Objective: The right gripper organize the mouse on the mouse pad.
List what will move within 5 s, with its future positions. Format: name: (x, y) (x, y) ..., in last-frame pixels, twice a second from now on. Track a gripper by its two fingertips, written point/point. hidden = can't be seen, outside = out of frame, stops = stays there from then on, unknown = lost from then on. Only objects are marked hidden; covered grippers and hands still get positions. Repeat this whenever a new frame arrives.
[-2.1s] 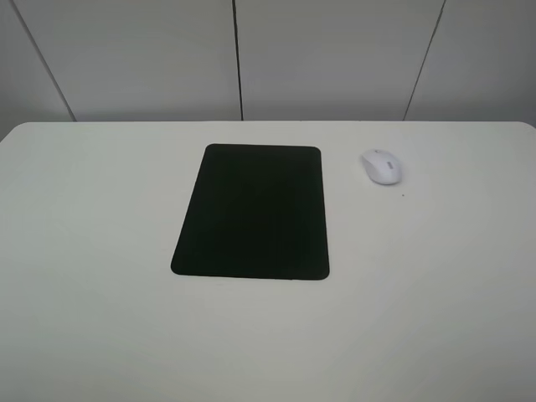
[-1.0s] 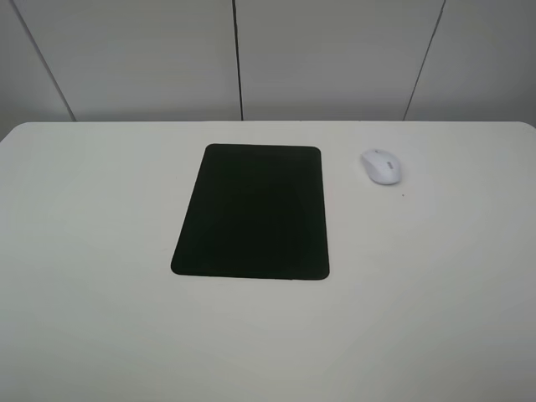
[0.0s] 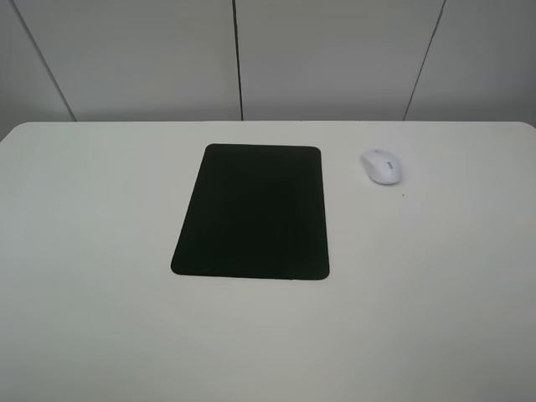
white computer mouse: (382, 167) (382, 167) (382, 167) (382, 167) (382, 167) (382, 167) (382, 167) (382, 168) (382, 168) (385, 162) (353, 166)
black robot gripper: outside (477, 164)/(511, 163) (401, 159)/(451, 152) (367, 159)/(413, 153) (361, 169)/(404, 163) (360, 174)/(402, 168) (360, 176)/(402, 169) (362, 175)/(400, 169) (364, 175)/(399, 169) (366, 170)/(403, 164) (334, 172)/(372, 168)

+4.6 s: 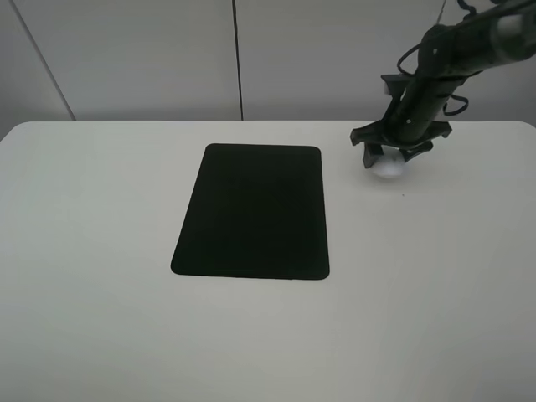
white computer mouse: (386, 160) (340, 168) (296, 174) (277, 183) (270, 192) stops
black robot gripper: (367, 168)/(405, 162) (321, 174)/(359, 171) (278, 178)/(316, 177) (258, 188)/(296, 186) (252, 197)/(289, 195) (251, 198)/(288, 196) (245, 198)/(293, 196) (237, 178)/(296, 176) (270, 156)/(333, 156) (365, 151)/(429, 157) (460, 144)/(515, 156)

